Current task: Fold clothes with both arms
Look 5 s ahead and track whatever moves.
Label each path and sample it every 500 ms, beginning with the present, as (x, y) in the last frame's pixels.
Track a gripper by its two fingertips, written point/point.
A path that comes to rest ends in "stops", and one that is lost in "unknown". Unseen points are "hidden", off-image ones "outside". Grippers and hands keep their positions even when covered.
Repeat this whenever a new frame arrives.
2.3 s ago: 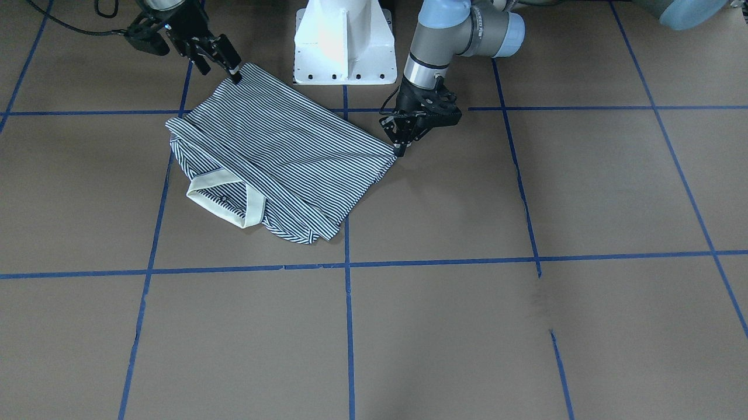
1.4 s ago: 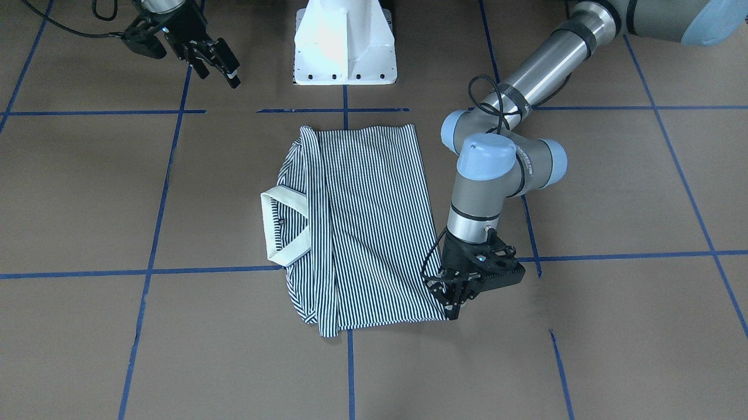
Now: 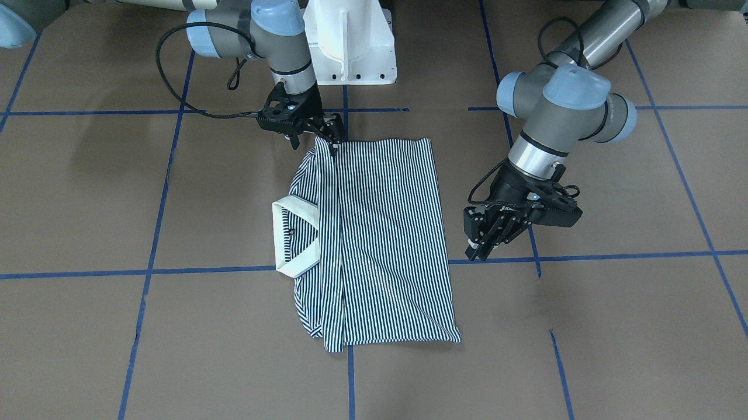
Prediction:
striped shirt with white collar: (369, 243) (369, 243) (369, 243) (369, 243) (369, 242) (369, 240) (368, 239) (368, 238) (367, 237) (363, 234) (356, 229)
robot's left gripper: (479, 261)/(469, 261) (477, 260)/(466, 259) (473, 259)/(463, 259) (474, 259)/(463, 259) (458, 242)/(448, 242) (427, 166)/(416, 167) (431, 148)/(418, 150) (427, 141)/(414, 143) (420, 140)/(417, 141) (412, 134)/(412, 134) (408, 103)/(408, 103)
robot's right gripper: (334, 154)/(299, 148) (330, 159)/(302, 151) (325, 159)/(303, 151) (319, 155)/(316, 154) (318, 148)/(317, 147) (314, 145)/(313, 144) (314, 143)/(312, 143) (313, 143)/(312, 143) (310, 144)/(309, 144) (306, 139)/(305, 139) (291, 116)/(290, 116)

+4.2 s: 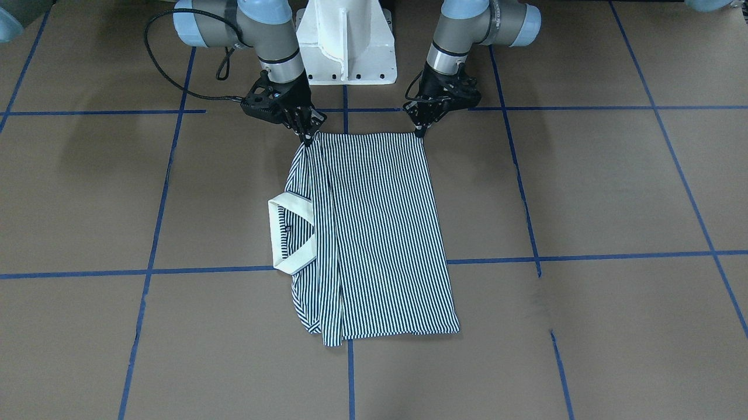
striped shirt with white collar: (367, 237) (360, 232) (353, 227) (350, 231) (351, 241) (352, 250) stops
robot's left gripper: (417, 140)/(417, 140) (407, 116)/(407, 116) (411, 121)/(411, 121) (419, 185)/(419, 186) (430, 253)/(430, 253) (454, 300)/(444, 302) (434, 288)/(423, 289) (406, 266)/(405, 266) stops
robot's right gripper: (309, 144)/(308, 144) (296, 123)/(295, 123) (294, 135)/(293, 135) (300, 201)/(298, 200) (305, 257)/(303, 256) (312, 313)/(286, 301) (307, 319)/(265, 302) (313, 277)/(289, 270) (318, 262)/(318, 262) (314, 267)/(314, 267) (309, 303)/(309, 303)

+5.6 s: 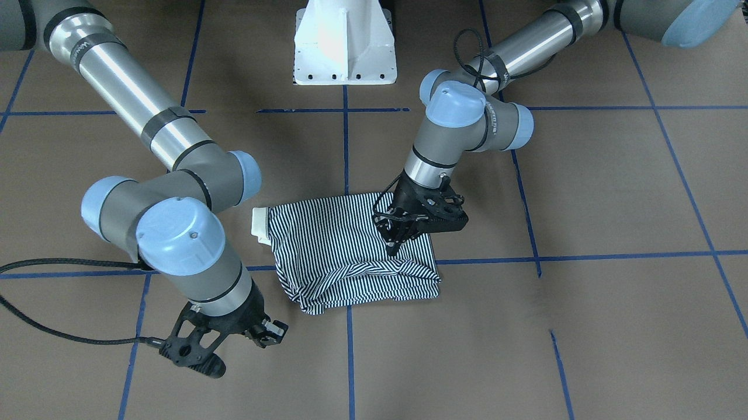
robot's left gripper: (388, 257)/(388, 257) (368, 259)/(368, 259) (372, 296)/(372, 296) (426, 357)/(426, 357) (577, 340)/(577, 339) outside outside outside outside outside outside
robot's right gripper: (265, 342)/(265, 342) (216, 340)/(216, 340) (205, 327)/(205, 327) (185, 313)/(185, 313) (70, 303)/(70, 303) outside outside outside stops

